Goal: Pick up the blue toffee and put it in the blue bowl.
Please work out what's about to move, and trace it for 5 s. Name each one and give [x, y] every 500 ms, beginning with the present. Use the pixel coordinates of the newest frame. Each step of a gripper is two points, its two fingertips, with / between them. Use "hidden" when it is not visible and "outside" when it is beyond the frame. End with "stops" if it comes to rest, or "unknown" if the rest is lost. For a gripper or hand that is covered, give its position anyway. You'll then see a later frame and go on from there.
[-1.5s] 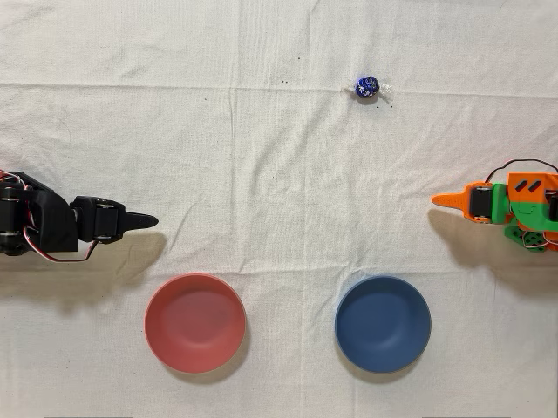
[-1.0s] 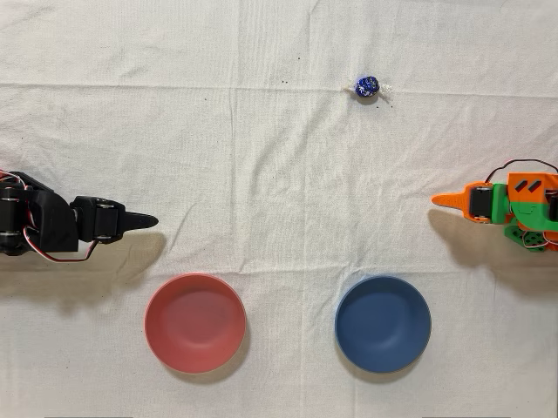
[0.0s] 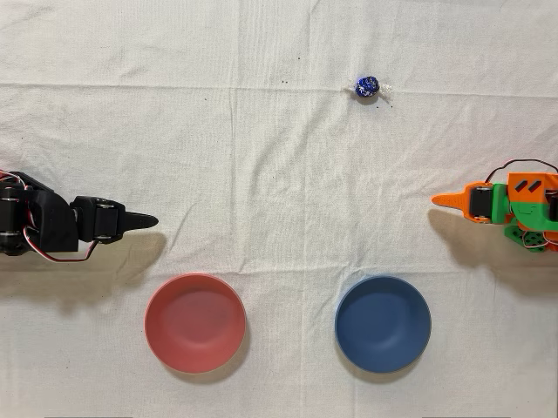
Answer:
gripper: [423, 199]/[423, 199] [423, 199]/[423, 199] [422, 205]/[422, 205] [424, 199]/[424, 199] [418, 167]/[418, 167] [415, 111]/[415, 111] [428, 70]/[428, 70] [393, 71]/[393, 71] [364, 77]/[371, 86] [366, 71]/[385, 87] [364, 67]/[380, 83]

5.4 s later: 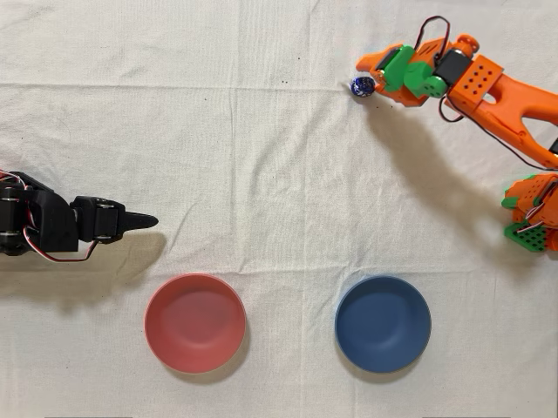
blue wrapped toffee: [364, 86] [357, 89] [354, 96] [356, 100] [358, 100] [357, 100] [358, 97] [360, 93] stops
gripper: [357, 70]/[372, 87] [350, 78]/[365, 94] [347, 81]/[362, 97] [348, 84]/[361, 97] [372, 95]/[388, 112] [349, 113]/[366, 128] [346, 101]/[363, 119] [358, 84]/[375, 104] [356, 87]/[375, 105] [348, 89]/[367, 107] [347, 86]/[363, 102]

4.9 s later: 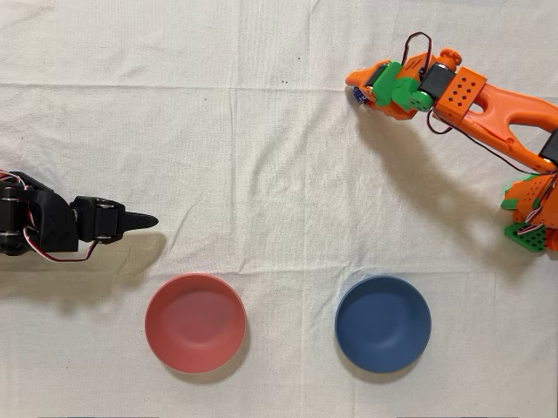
blue wrapped toffee: [362, 94] [363, 95] [358, 111] [342, 186] [366, 309] [380, 341] [369, 336] [363, 334] stops
gripper: [348, 87]/[366, 105] [347, 86]/[357, 95] [343, 110]/[354, 116] [327, 199]/[338, 198] [356, 327]/[364, 316] [375, 362]/[382, 349] [374, 360]/[389, 333] [371, 327]/[375, 322] [383, 232]/[384, 232] [421, 205]/[421, 205] [418, 208]/[418, 208]

